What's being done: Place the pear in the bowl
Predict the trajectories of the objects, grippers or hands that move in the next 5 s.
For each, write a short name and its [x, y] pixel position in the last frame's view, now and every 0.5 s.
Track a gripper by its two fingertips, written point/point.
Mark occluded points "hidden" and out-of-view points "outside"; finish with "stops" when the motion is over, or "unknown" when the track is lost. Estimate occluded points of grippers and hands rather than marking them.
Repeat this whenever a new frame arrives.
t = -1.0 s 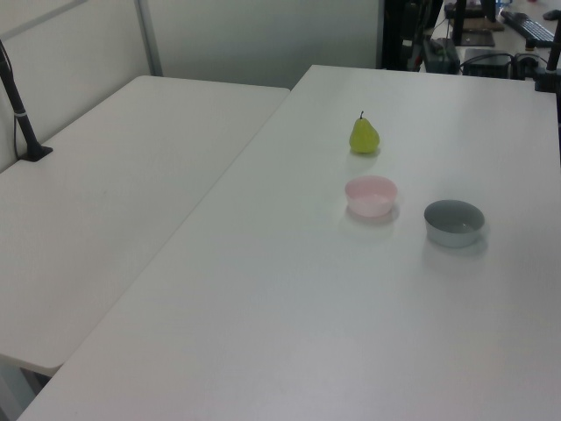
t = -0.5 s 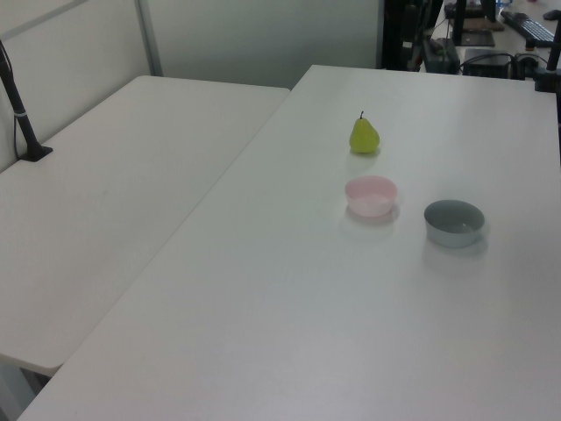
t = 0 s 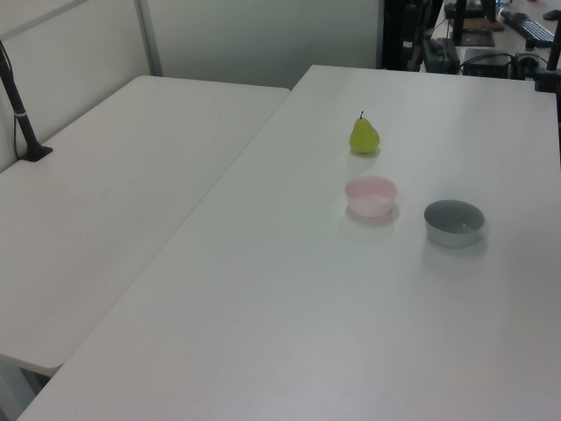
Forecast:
green pear: [364, 137] [364, 137] [364, 137] [364, 137] [364, 137] [364, 137] [363, 136] [365, 124] [380, 99] [396, 84] [395, 105]
gripper: [416, 46]/[407, 59] [421, 41]/[423, 55] [427, 34]/[428, 50] [403, 42]/[400, 60] [384, 78]/[380, 96] [376, 113]/[372, 132] [367, 128]/[363, 145] [365, 124]/[361, 138] [383, 94]/[378, 106] [401, 75]/[397, 87] [396, 103]/[394, 116]

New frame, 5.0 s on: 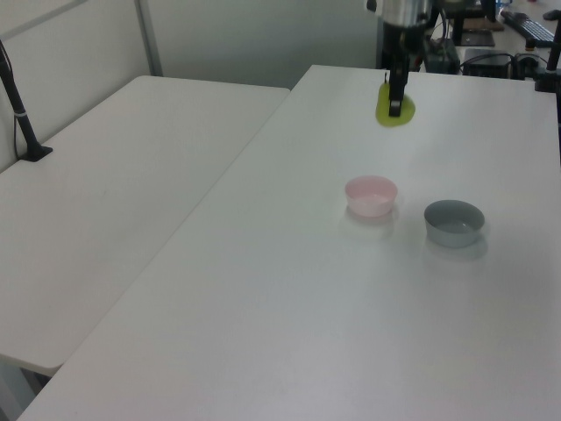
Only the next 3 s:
green pear: [394, 106] [383, 156] [366, 181] [362, 189] stops
gripper: [396, 104]/[394, 117] [385, 151]/[383, 166] [368, 177]/[365, 192] [363, 181]/[360, 199] [370, 154]/[364, 175] [406, 91]/[395, 109] [443, 50]/[430, 65]

